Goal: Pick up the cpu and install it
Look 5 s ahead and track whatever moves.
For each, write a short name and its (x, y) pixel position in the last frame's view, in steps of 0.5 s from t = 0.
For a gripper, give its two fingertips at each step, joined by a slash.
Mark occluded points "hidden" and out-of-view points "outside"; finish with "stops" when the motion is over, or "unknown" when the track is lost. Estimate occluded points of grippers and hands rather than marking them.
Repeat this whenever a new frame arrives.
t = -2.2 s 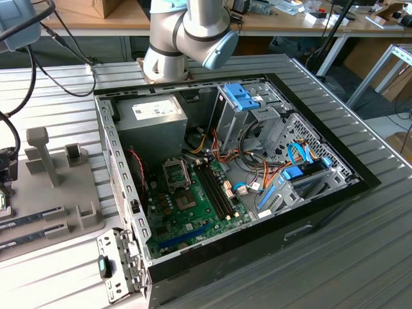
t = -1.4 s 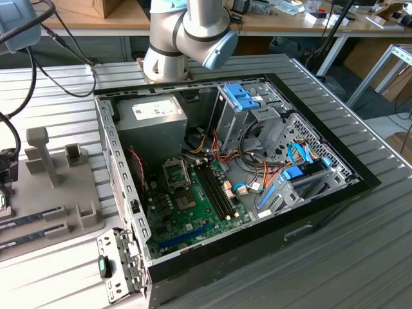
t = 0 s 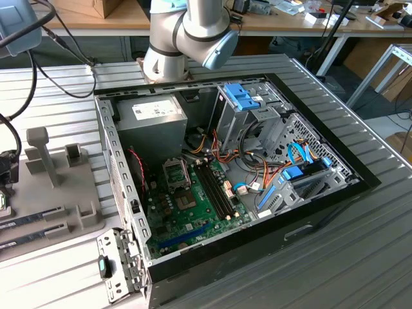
gripper: (8, 192)/outside (8, 193)/outside (7, 195)/outside (6, 198)/outside (7, 201)/outside stops

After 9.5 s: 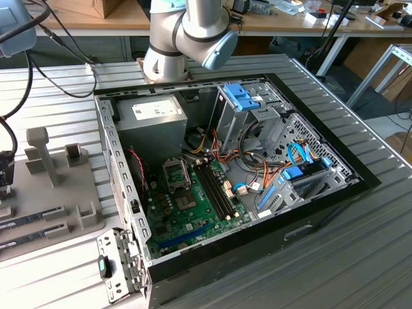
gripper: (2, 196)/outside (1, 196)/outside (1, 195)/outside outside outside outside outside outside stops

